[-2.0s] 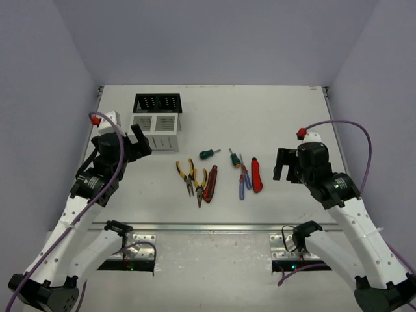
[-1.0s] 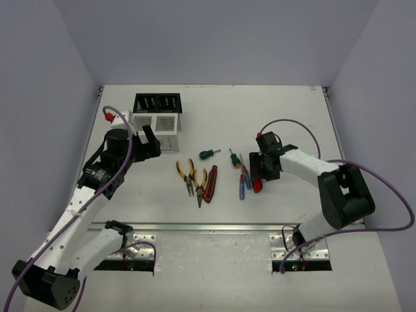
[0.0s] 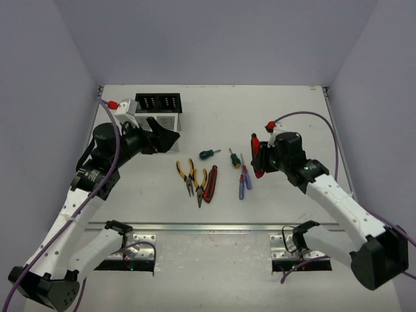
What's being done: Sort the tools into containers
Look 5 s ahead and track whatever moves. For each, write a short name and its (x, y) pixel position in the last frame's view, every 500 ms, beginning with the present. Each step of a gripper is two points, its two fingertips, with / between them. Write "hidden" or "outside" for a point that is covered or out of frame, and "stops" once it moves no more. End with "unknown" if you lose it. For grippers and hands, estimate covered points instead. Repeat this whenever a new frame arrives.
red utility knife: (257, 156) (241, 158) (226, 151) (218, 142) hidden hidden (140, 105) stops
robot's left gripper: (160, 134)/(179, 135) (218, 144)/(232, 146) (236, 140)/(237, 140) (169, 86)/(171, 85) (119, 76)/(121, 75) (127, 94)/(139, 86) (133, 101)/(151, 88) (124, 141)/(147, 135) (127, 151)/(151, 148) stops
robot's right gripper: (254, 162)/(260, 161) (239, 163)/(243, 160) (228, 162)/(233, 158) (248, 159)/(271, 154) (250, 172)/(272, 166) (242, 178)/(262, 171) (236, 181)/(257, 178) (228, 181)/(251, 180) (209, 185)/(232, 184) (206, 187)/(224, 186) (209, 189)/(221, 189)

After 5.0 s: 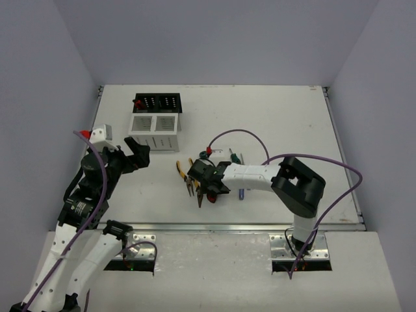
red and black utility knife: (211, 185) (217, 187) (214, 182) (190, 181) (181, 171) (163, 138) (144, 100) (147, 98) (144, 99) stops
robot's left gripper: (124, 151)/(148, 147) (126, 151)/(150, 148) (154, 153)/(173, 152) (173, 160)/(185, 156) (182, 162)/(184, 162) (170, 136)/(172, 135) (132, 88)/(134, 87) (138, 80)/(140, 79) (136, 83)/(138, 82) (120, 82)/(141, 72) (112, 122)/(135, 113)
robot's right gripper: (208, 189)/(221, 189) (214, 192)/(221, 192) (216, 189)/(223, 187) (198, 194)/(204, 188) (181, 181)/(188, 176) (192, 182)/(215, 171) (232, 191)/(254, 183) (234, 198)/(256, 188) (231, 200)/(253, 189) (230, 198)/(252, 188) (224, 199)/(245, 189)

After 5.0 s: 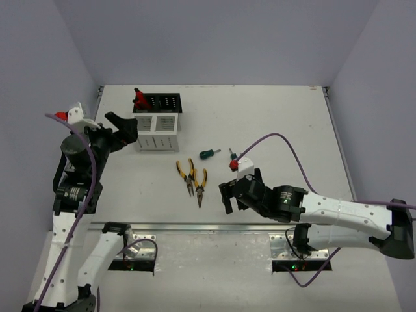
yellow-handled long-nose pliers: (200, 186) (200, 186) (200, 186) (200, 186) (200, 186) (203, 188) (210, 193) (215, 193) (211, 185) (206, 182) (205, 180)
robot's left gripper: (113, 128)/(136, 120) (120, 150)/(144, 145) (114, 153)/(138, 145) (124, 154)/(147, 148) (124, 155)/(148, 149) (124, 155)/(148, 149) (125, 155)/(148, 149) (134, 152)/(156, 150) (173, 164)/(187, 165) (193, 165)/(201, 168) (202, 170)/(203, 170)
robot's right gripper: (223, 199)/(245, 189) (224, 196)/(246, 190) (201, 185)/(220, 181) (208, 176)/(218, 174) (205, 176)/(212, 175) (208, 176)/(210, 176) (218, 181)/(219, 181) (222, 179)/(222, 179) (219, 169)/(220, 169) (212, 167)/(213, 167) (210, 165)/(211, 165)

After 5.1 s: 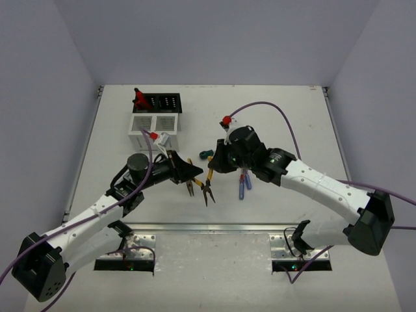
yellow-handled long-nose pliers: (204, 180) (189, 144) (141, 119) hidden hidden hidden (146, 123) stops
yellow and black pliers: (187, 175) (187, 175) (187, 175) (187, 175) (187, 175) (187, 175) (187, 175) (187, 175) (187, 176) (192, 182) (197, 184)
robot's left gripper: (201, 169)/(202, 169) (183, 133)/(185, 133) (133, 103)/(135, 102) (117, 98)/(118, 97) (123, 109)/(125, 108) (120, 119)/(134, 104) (104, 115)/(122, 97) (116, 155)/(138, 149) (107, 158)/(129, 154) (112, 156)/(135, 150) (150, 169)/(167, 165)
robot's right gripper: (210, 164)/(211, 164) (210, 163)/(231, 159) (229, 175)/(250, 168) (234, 185)/(254, 177) (235, 191)/(253, 182) (233, 194)/(250, 185) (214, 191)/(231, 186) (188, 174)/(201, 171) (188, 169)/(195, 168) (194, 172)/(195, 171) (204, 171)/(205, 171)

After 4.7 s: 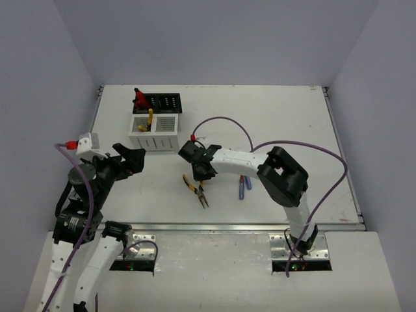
yellow and black pliers: (196, 187) (197, 182) (196, 182) (186, 164) (151, 122) (132, 102) (133, 103) (134, 112) (134, 122) stops
robot's left gripper: (122, 155)/(144, 150) (165, 176)/(178, 172) (188, 173)/(192, 173) (186, 164)/(187, 164) (140, 107)/(142, 106) (124, 80)/(126, 80) (131, 96)/(133, 96) (133, 109)/(135, 109) (118, 99)/(136, 100) (104, 104)/(126, 95) (120, 146)/(142, 140)
robot's right gripper: (201, 177)/(202, 177) (205, 169)/(206, 169) (197, 172)/(197, 172) (193, 171)/(215, 167) (233, 170)/(254, 166) (239, 187)/(258, 180) (242, 192)/(261, 182) (241, 193)/(261, 184) (241, 193)/(260, 183) (233, 195)/(254, 188) (235, 171)/(246, 169)

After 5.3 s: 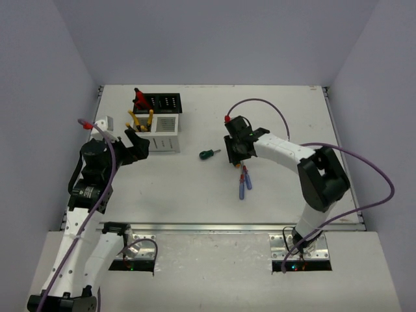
stubby green screwdriver with orange cap: (235, 159) (231, 158) (230, 156) (230, 151) (226, 160) (229, 162) (190, 103) (170, 83) hidden hidden hidden
robot's left gripper: (124, 145)/(147, 141) (127, 145)/(150, 142) (132, 146)/(155, 145) (161, 143)/(176, 146) (222, 162)/(234, 166) (236, 160)/(239, 161) (185, 91)/(190, 90) (158, 82)/(162, 80) (161, 87)/(166, 86) (154, 82)/(174, 78) (187, 78)/(208, 84)
robot's right gripper: (232, 160)/(238, 158) (230, 160)/(234, 158) (229, 163)/(235, 161) (229, 162)/(234, 160) (224, 176)/(228, 171) (226, 178)/(233, 171) (241, 180)/(262, 173) (246, 191)/(266, 183) (244, 199)/(262, 190) stops

